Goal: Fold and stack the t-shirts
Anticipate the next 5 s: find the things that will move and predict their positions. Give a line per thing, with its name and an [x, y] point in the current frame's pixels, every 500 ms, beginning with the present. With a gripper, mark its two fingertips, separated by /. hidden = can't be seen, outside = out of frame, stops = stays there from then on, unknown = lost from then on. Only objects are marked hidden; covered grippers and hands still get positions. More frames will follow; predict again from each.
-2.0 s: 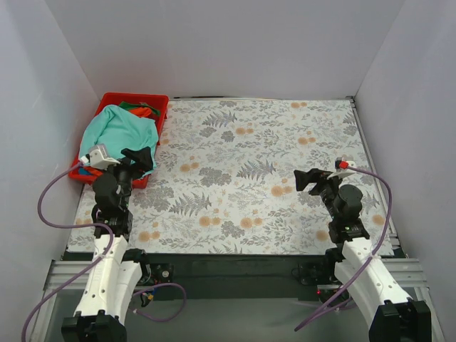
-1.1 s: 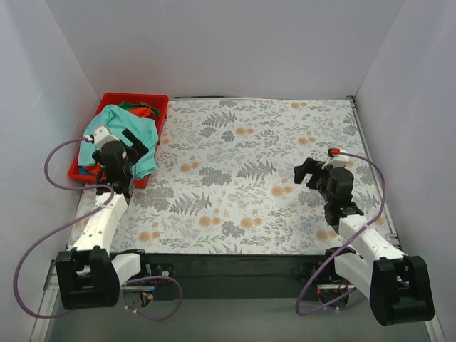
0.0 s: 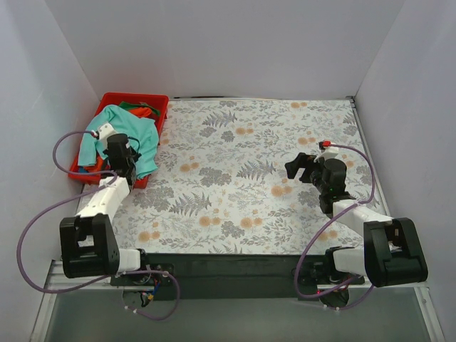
teal t-shirt: [120, 139] [132, 138] [194, 100] [232, 147] [236, 168] [236, 168] [235, 168] [232, 168] [226, 170] stops
robot's left gripper: [132, 148]/[132, 148] [127, 98]/[127, 98] [181, 42]/[181, 42] [201, 112]/[206, 98] [194, 163]/[203, 150] [196, 164]/[203, 154] [205, 169]/[209, 164] [200, 165]/[200, 165] [196, 160]/[196, 160] stops
robot's right gripper: [287, 163]/[307, 165] [286, 162]/[305, 163] [288, 162]/[308, 162] [290, 162]/[310, 162] [269, 170]/[288, 168] [254, 176]/[271, 172] [255, 175]/[273, 172] [261, 174]/[281, 172] [263, 173]/[282, 172] [261, 172]/[277, 171] [264, 172]/[272, 171]

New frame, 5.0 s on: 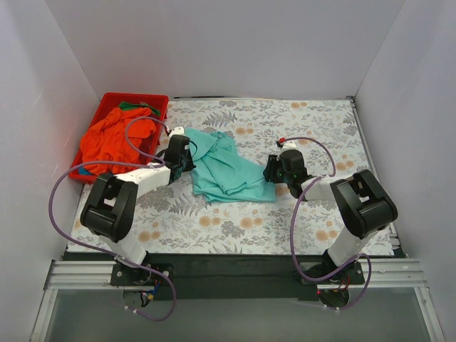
teal t-shirt: [224, 170] [224, 170] [255, 160] [256, 158] [252, 159] [253, 159] [255, 155] [260, 137] [262, 129] [257, 147] [247, 150]
robot's left gripper: [192, 161]/[193, 161] [190, 159]/[190, 159] [177, 153]/[177, 153] [176, 152]/[176, 152] [179, 153]/[179, 153] [180, 155]/[180, 155] [186, 157]/[186, 157] [167, 106]/[167, 106] [156, 90]/[156, 90] [148, 67]/[148, 67] [176, 74]/[176, 74]
robot's right gripper: [264, 172]/[272, 171] [267, 170]/[267, 170] [301, 144]/[301, 144] [298, 138]/[313, 140] [285, 166]/[297, 168] [285, 161]/[295, 162] [295, 148]/[295, 148] [314, 94]/[314, 94] [344, 90]/[344, 90] [347, 78]/[347, 78] [318, 90]/[319, 90]

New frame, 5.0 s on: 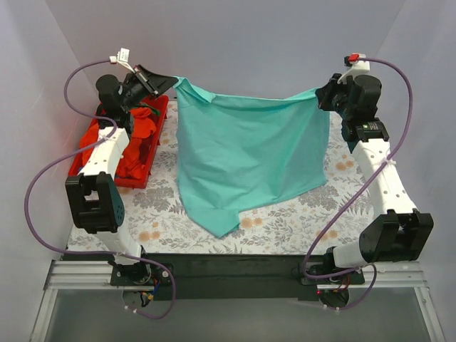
teal t-shirt: [246, 150] [255, 94] [248, 149] [253, 173] [254, 179] [254, 179] [252, 174] [247, 163] [242, 154] stops
robot's left gripper: [176, 74]/[176, 74] [156, 64]/[156, 64] [140, 63]/[140, 63] [202, 78]/[201, 68] [211, 119]/[216, 103] [208, 159]/[217, 144] [207, 162]/[216, 148] [201, 147]/[207, 132] [199, 136]/[206, 121] [194, 142]/[203, 128] [189, 176]/[198, 164]
robot's right gripper: [318, 90]/[319, 90] [347, 79]/[347, 79] [369, 81]/[369, 81] [329, 98]/[334, 99] [304, 118]/[322, 123] [280, 148]/[298, 150] [277, 168]/[296, 170] [273, 158]/[290, 160] [268, 152]/[284, 153] [267, 153]/[285, 153] [278, 176]/[297, 177]

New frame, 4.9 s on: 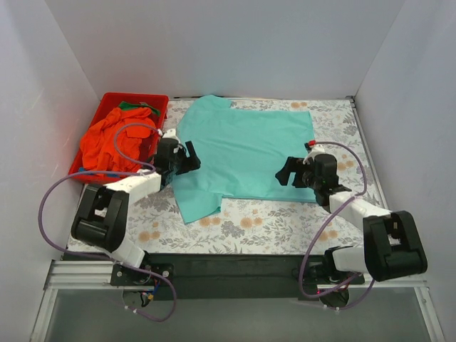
robot's left gripper: [190, 168]/[200, 155] [184, 190]/[190, 182] [184, 209]/[188, 204] [186, 218]/[189, 213] [189, 215]/[189, 215] [193, 200]/[193, 200] [198, 197]/[198, 197] [201, 197]/[201, 197] [200, 197]/[200, 197] [196, 196]/[196, 196] [195, 194]/[195, 194]
robot's right gripper: [277, 174]/[295, 174] [283, 181]/[303, 182] [286, 190]/[306, 192] [286, 191]/[306, 192] [289, 189]/[310, 192] [303, 192]/[324, 197] [308, 194]/[327, 200] [310, 198]/[324, 202] [313, 200]/[318, 201] stops

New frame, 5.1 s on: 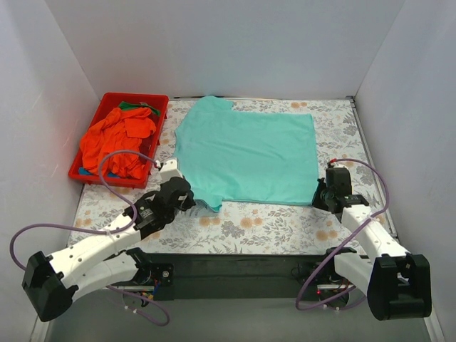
teal t-shirt: [243, 156] [248, 152] [247, 148] [244, 143] [243, 141] [243, 140] [243, 140] [243, 140] [243, 140] [243, 146] [245, 152]
robot's left gripper: [196, 191]/[196, 191] [200, 165]/[200, 165] [198, 142]/[198, 142] [198, 125]/[198, 125] [196, 121]/[196, 121] [195, 119]/[195, 119] [190, 127]/[200, 114] [194, 152]/[202, 138] [189, 165]/[197, 150] [183, 173]/[191, 158] [179, 174]/[186, 158]
robot's right gripper: [315, 201]/[315, 201] [313, 185]/[313, 185] [309, 164]/[309, 164] [308, 150]/[308, 150] [311, 152]/[311, 152] [312, 147]/[312, 147] [302, 143]/[319, 148] [292, 150]/[308, 153] [289, 162]/[305, 166] [291, 170]/[308, 173] [292, 182]/[309, 185]

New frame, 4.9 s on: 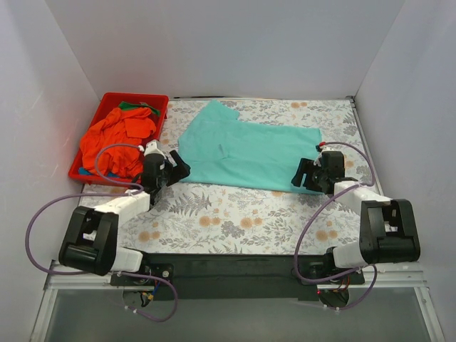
teal t-shirt: [245, 152] [245, 152] [247, 152] [247, 154] [244, 165] [241, 179] [241, 186] stops
robot's left gripper: [180, 176]/[187, 160] [188, 166]/[196, 152] [206, 158]/[216, 145] [206, 167]/[216, 155] [202, 181]/[211, 168] [198, 198]/[206, 184] [196, 204]/[204, 190] [199, 172]/[206, 157] [187, 145]/[194, 130] [181, 150]/[189, 135] [180, 150]/[188, 136]
robot's right gripper: [292, 180]/[309, 184] [283, 173]/[300, 174] [273, 167]/[289, 168] [273, 169]/[290, 170] [275, 181]/[291, 182] [277, 194]/[292, 196] [277, 202]/[293, 204] [287, 174]/[305, 178] [298, 147]/[314, 152] [307, 149]/[320, 154] [312, 152]/[314, 152]

